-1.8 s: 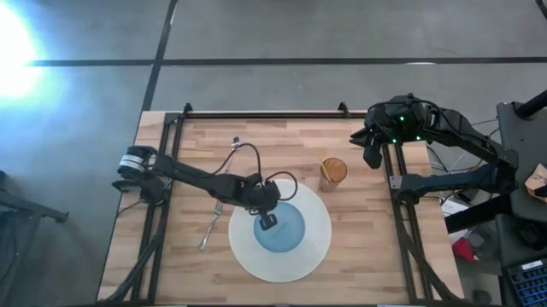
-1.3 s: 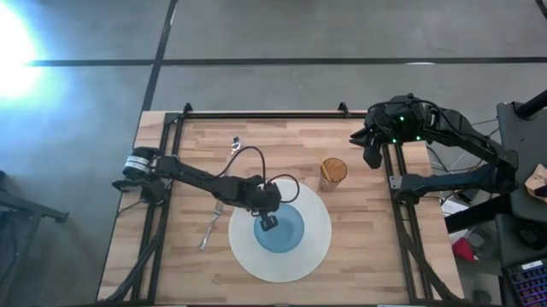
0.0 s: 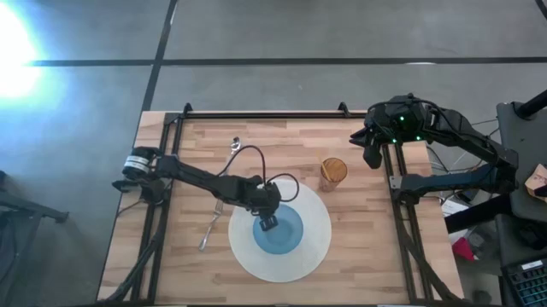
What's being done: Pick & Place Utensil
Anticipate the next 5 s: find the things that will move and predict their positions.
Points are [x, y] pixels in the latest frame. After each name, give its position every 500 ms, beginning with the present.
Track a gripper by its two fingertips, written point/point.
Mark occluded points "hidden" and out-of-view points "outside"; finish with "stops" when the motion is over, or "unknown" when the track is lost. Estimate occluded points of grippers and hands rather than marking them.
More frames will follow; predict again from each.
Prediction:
robot's left gripper: [273, 203]/[275, 210] [274, 192]/[277, 201] [259, 158]/[266, 169] [227, 139]/[238, 146] [223, 149]/[233, 155] [228, 152]/[238, 157] stops

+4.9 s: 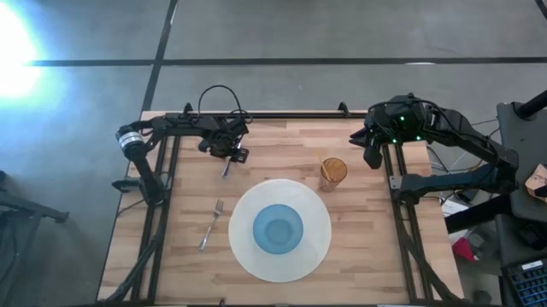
metal spoon: [233, 155] [232, 155] [231, 155] [231, 154] [231, 154] [231, 153] [229, 150] [232, 155] [235, 162] [243, 172] [252, 183]
robot's left gripper: [225, 155]/[234, 158] [227, 153]/[233, 155] [228, 154]/[231, 155] [229, 155]/[230, 155] [229, 155]/[230, 155] [229, 154]/[229, 154] [230, 149]/[230, 149] [229, 146]/[229, 146] [233, 156]/[233, 156] [245, 171]/[245, 172] [250, 186]/[250, 186]

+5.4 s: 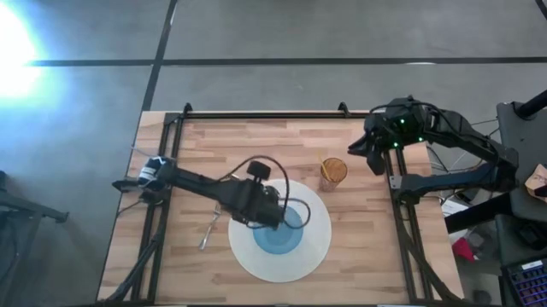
metal spoon: [257, 191] [275, 192] [279, 191] [280, 192] [281, 192] [283, 192] [289, 192] [295, 192] [296, 192] [298, 191] [302, 185]
robot's left gripper: [255, 185]/[255, 185] [276, 190]/[276, 190] [282, 194]/[282, 194] [280, 192]/[280, 192] [280, 191]/[280, 191] [283, 191]/[283, 191] [289, 192]/[289, 192] [297, 192]/[297, 192] [297, 191]/[297, 191] stops
robot's right gripper: [348, 152]/[348, 149] [340, 168]/[339, 165] [316, 177]/[316, 174] [299, 178]/[300, 175] [284, 180]/[285, 174] [279, 174]/[281, 164] [280, 177]/[282, 167] [282, 179]/[283, 170] [283, 176]/[283, 176] stops

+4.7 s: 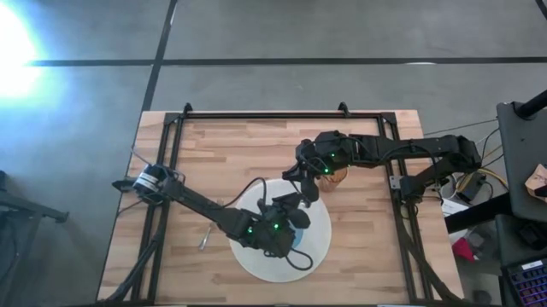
metal spoon: [298, 190] [305, 181] [321, 168] [330, 173] [334, 178] [327, 187] [314, 191] [301, 201] [292, 210] [284, 219] [289, 225]
robot's left gripper: [300, 193]/[296, 193] [299, 188]/[291, 189] [291, 181]/[288, 188] [260, 161]/[263, 173] [242, 161]/[248, 173] [239, 167]/[245, 179] [239, 173]/[243, 185] [240, 182]/[242, 195] [237, 187]/[239, 200] stops
robot's right gripper: [283, 177]/[283, 177] [291, 168]/[291, 168] [311, 155]/[311, 155] [327, 155]/[327, 155] [329, 166]/[329, 166] [325, 166]/[325, 166] [320, 165]/[320, 165] [303, 178]/[303, 178] [282, 195]/[282, 194] [286, 202]/[286, 202] [298, 206]/[299, 206]

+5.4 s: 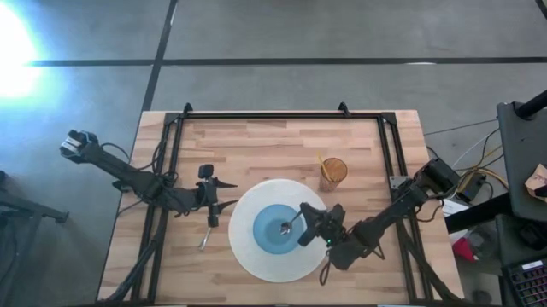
robot's right gripper: [301, 204]/[301, 204] [295, 210]/[296, 210] [292, 213]/[292, 213] [292, 212]/[292, 212] [293, 212]/[293, 212] [296, 211]/[296, 211] [298, 209]/[298, 209] [299, 208]/[299, 208] [296, 210]/[297, 210] stops

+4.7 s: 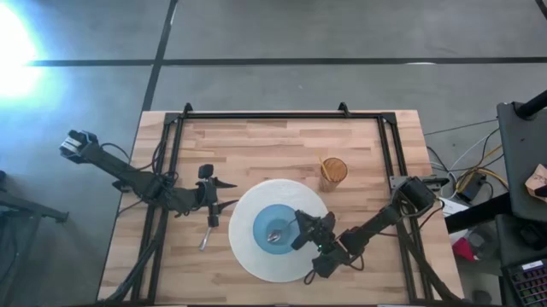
robot's left gripper: [237, 187]/[238, 200] [237, 187]/[238, 200] [237, 187]/[238, 200] [237, 187]/[238, 200] [237, 187]/[238, 200] [237, 188]/[239, 201] [237, 190]/[238, 203] [230, 186]/[232, 199] [220, 193]/[224, 205] [206, 200]/[214, 209] [206, 195]/[213, 203]
robot's right gripper: [296, 212]/[297, 211] [296, 211]/[297, 211] [294, 213]/[298, 210] [292, 215]/[298, 211] [295, 215]/[302, 210] [296, 216]/[303, 211] [300, 213]/[307, 207] [308, 212]/[313, 204] [327, 196]/[330, 186] [337, 189]/[340, 180] [336, 193]/[339, 183]

